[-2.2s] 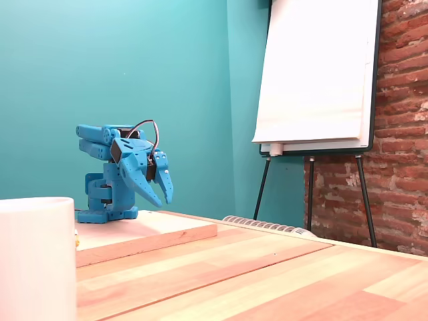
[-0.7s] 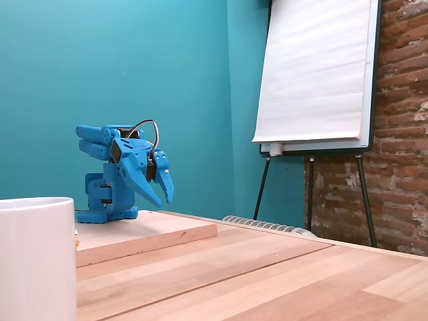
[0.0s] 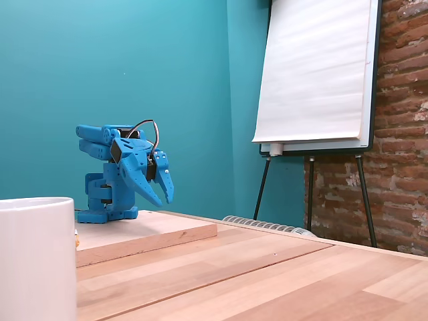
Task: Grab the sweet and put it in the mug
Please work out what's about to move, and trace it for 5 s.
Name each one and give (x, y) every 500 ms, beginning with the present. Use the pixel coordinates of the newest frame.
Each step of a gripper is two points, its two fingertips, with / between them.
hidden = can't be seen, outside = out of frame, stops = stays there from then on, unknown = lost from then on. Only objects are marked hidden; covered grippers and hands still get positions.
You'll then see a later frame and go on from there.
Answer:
blue robot gripper: (160, 206)/(169, 203) (163, 205)/(171, 203) (159, 193)/(168, 190) (155, 180)/(165, 177) (135, 183)/(146, 180) (95, 200)/(107, 198) (71, 204)/(84, 204) (70, 207)/(83, 207) (70, 213)/(82, 214) (71, 219)/(82, 219) (70, 225)/(86, 225)

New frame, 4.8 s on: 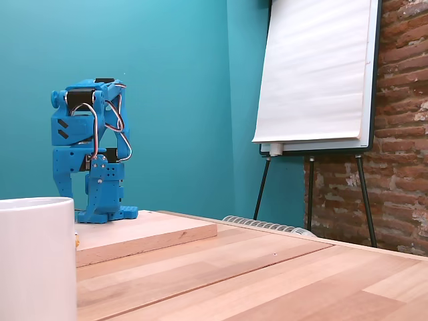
blue robot gripper: (72, 223)/(82, 223) (67, 229)/(92, 229) (62, 233)/(97, 233) (55, 234)/(95, 233) (48, 234)/(93, 233) (44, 237)/(92, 236) (44, 241)/(92, 238) (42, 241)/(90, 240) (44, 244)/(83, 244) (51, 237)/(72, 237) (40, 204)/(62, 200)

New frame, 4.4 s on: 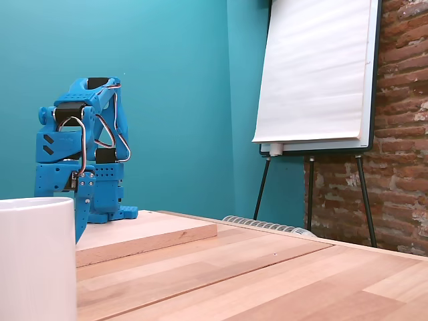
white and yellow wrapped sweet: hidden hidden hidden (41, 137) (17, 143) (9, 160) hidden hidden hidden hidden hidden
blue robot gripper: (53, 244)/(74, 244) (42, 210)/(64, 208) (32, 177)/(54, 171) (21, 143)/(43, 135) (0, 145)/(19, 137) (0, 161)/(9, 155) (0, 161)/(25, 150) (27, 174)/(45, 166) (54, 187)/(64, 182) (111, 201)/(118, 198) (152, 229)/(158, 226)

